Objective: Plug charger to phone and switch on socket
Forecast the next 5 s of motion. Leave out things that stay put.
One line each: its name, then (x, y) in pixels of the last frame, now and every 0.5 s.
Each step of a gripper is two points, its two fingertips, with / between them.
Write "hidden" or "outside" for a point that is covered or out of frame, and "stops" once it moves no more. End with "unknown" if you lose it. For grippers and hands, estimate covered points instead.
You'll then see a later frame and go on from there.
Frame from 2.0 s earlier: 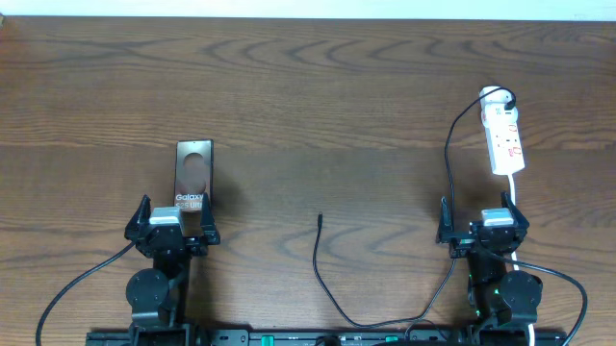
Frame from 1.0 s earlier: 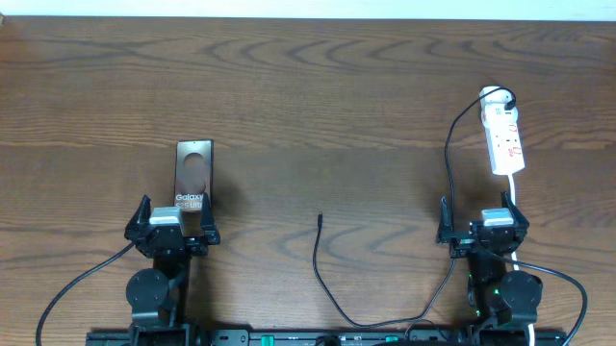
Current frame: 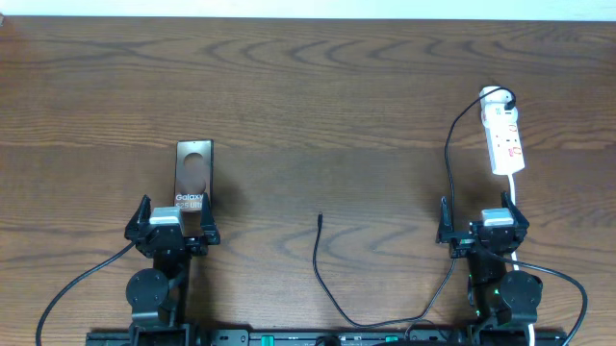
robot's left gripper: (154, 197)/(206, 197) (154, 197)/(206, 197) (154, 197)/(206, 197) (156, 196)/(209, 197) (156, 192)/(209, 195) (150, 167)/(205, 172) (147, 139)/(199, 142) (148, 155)/(194, 150) (147, 150)/(192, 145) (147, 149)/(194, 146) (158, 168)/(201, 163)

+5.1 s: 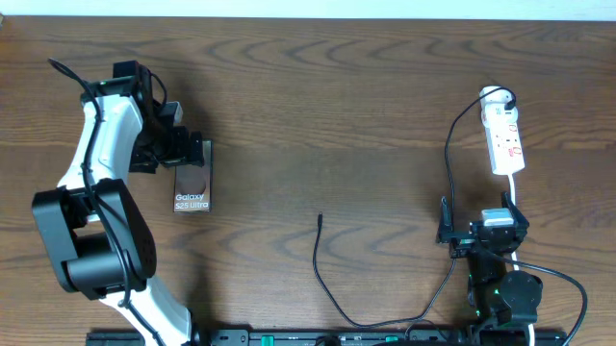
robot's left gripper: (159, 168)/(202, 163) (168, 161)/(211, 161) (169, 163)/(212, 163) (171, 166)/(213, 165) (172, 169)/(214, 167) (173, 172)/(215, 169) (174, 171)/(215, 169) (174, 176)/(216, 174) stops

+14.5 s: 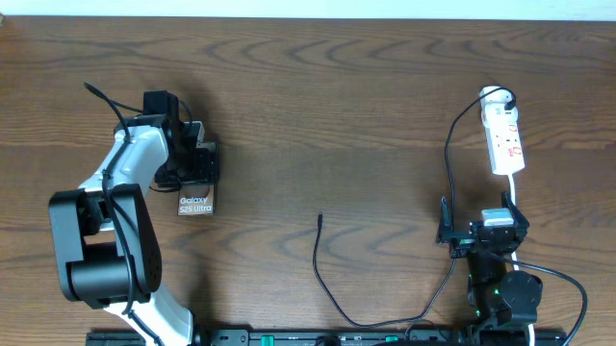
Galaxy smartphone: (197, 179) (196, 180) (194, 181) (192, 181) (194, 171) (209, 163) (229, 156) (252, 150) (258, 148) stops
robot's left gripper: (185, 180)/(215, 179) (185, 181)/(214, 179) (181, 182)/(211, 180) (180, 184)/(211, 181) (181, 173)/(211, 169) (195, 163)/(224, 157) (220, 162)/(244, 149) (244, 159)/(258, 135) (253, 160)/(261, 129) (253, 160)/(261, 129) (258, 159)/(263, 125)

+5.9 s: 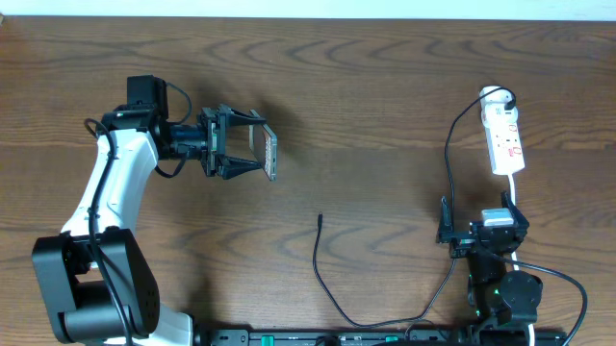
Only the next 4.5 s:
Galaxy smartphone: (263, 145) (263, 145) (263, 145) (263, 145) (259, 146) (258, 147) (257, 147) (255, 148) stops
robot's left gripper: (261, 158)/(263, 123) (261, 158)/(263, 123) (261, 158)/(263, 122) (260, 158)/(263, 123) (256, 158)/(260, 125) (254, 159)/(259, 126) (254, 159)/(259, 126) (251, 160)/(257, 127) (248, 161)/(255, 129) (246, 162)/(253, 129)
robot's right gripper: (444, 198)/(499, 193) (444, 197)/(499, 192) (426, 204)/(478, 191) (422, 198)/(473, 176) (387, 173)/(401, 122) (374, 172)/(372, 139) (373, 165)/(373, 138) (365, 127)/(373, 128) (321, 138)/(339, 148) (287, 150)/(305, 152)

